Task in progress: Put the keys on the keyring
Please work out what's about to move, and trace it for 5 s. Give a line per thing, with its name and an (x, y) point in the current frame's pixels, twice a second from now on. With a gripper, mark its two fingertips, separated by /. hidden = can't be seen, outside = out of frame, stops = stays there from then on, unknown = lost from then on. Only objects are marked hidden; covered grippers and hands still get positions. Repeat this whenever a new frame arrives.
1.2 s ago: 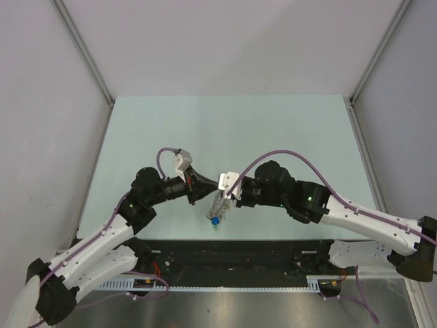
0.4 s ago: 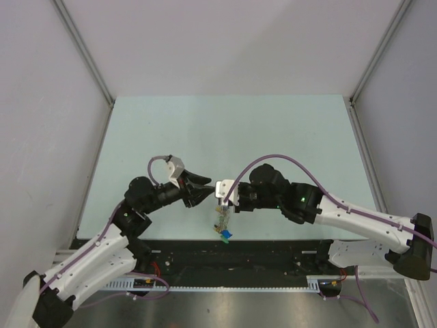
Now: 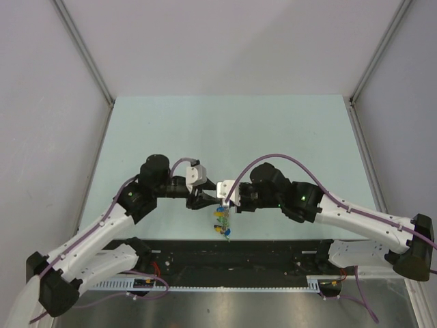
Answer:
metal keyring disc with coloured keys: (223, 213) (224, 213) (224, 213) (227, 209) (225, 204) (226, 204) (231, 203) (248, 151) (263, 152) (262, 161) (263, 161)
robot's left gripper: (219, 189)/(220, 201) (223, 201)/(223, 207) (224, 203)/(224, 203) (225, 198)/(225, 198) (224, 187)/(224, 187) (221, 185)/(221, 186) (198, 164)/(213, 182) (168, 158)/(191, 168) (151, 162)/(177, 166) (134, 164)/(160, 165) (126, 174)/(151, 174)
robot's right gripper: (227, 199)/(227, 199) (227, 202)/(227, 202) (227, 202)/(227, 202) (231, 198)/(231, 198) (229, 194)/(229, 194) (227, 193)/(227, 193) (234, 183)/(234, 183) (254, 134)/(254, 134) (261, 148)/(261, 148) (248, 180)/(260, 176) (302, 153)/(328, 156)

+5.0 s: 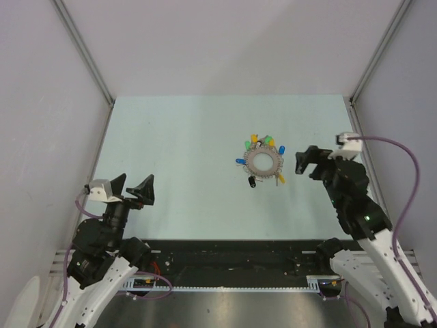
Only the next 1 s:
robot's right gripper: (297, 153)/(324, 155) (353, 172)/(379, 184) (352, 176)/(379, 189)

